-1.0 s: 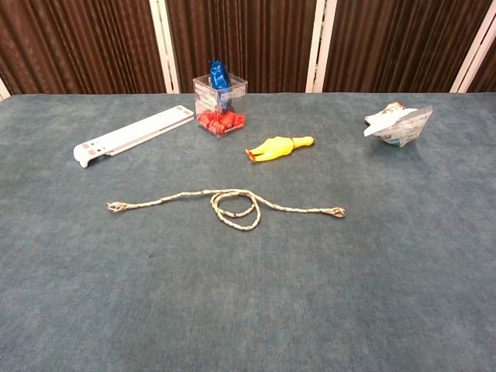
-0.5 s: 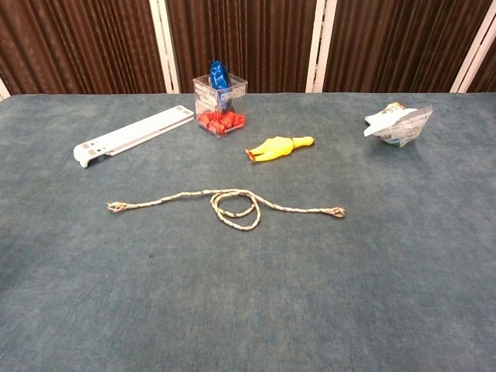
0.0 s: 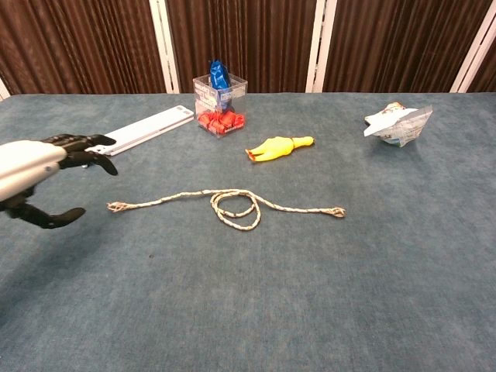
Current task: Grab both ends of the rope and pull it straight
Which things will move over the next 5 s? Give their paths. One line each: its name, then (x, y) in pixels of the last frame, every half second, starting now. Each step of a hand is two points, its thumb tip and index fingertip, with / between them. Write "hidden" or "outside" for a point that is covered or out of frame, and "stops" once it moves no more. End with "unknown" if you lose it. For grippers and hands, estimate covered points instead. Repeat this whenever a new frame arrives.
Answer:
left robot hand: (83, 211)/(115, 173) (109, 210)/(131, 185) (119, 214)/(132, 198) (118, 212)/(124, 203) (114, 208)/(115, 202) (103, 208)/(104, 202) (99, 209)/(100, 204) (101, 210)/(101, 205) (102, 212)/(101, 206) (100, 211)/(99, 205) (90, 206)/(91, 199)
right robot hand: outside outside outside outside outside (411, 218)/(389, 188) (357, 217)/(345, 195) (336, 216)/(330, 202) (331, 214)/(329, 206) (334, 211)/(333, 205) (343, 201)/(343, 195)

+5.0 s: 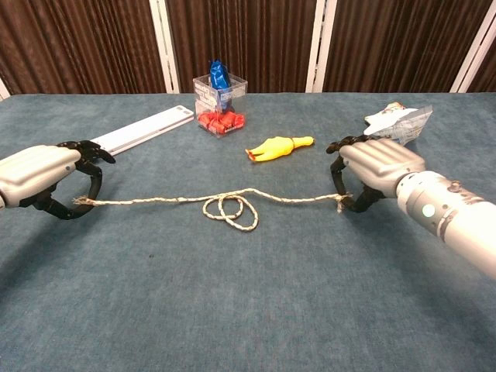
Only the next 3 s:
beige braided rope: (219, 205) (233, 197) (257, 201) (266, 202) (275, 219) stops
left robot hand: (90, 206)/(91, 199) (59, 200)/(59, 193) (12, 202)/(12, 195) (7, 208)/(8, 201) (26, 217)/(28, 210) (7, 208)/(9, 161) outside
right robot hand: (343, 201)/(343, 195) (422, 160)/(421, 153) outside outside outside outside outside

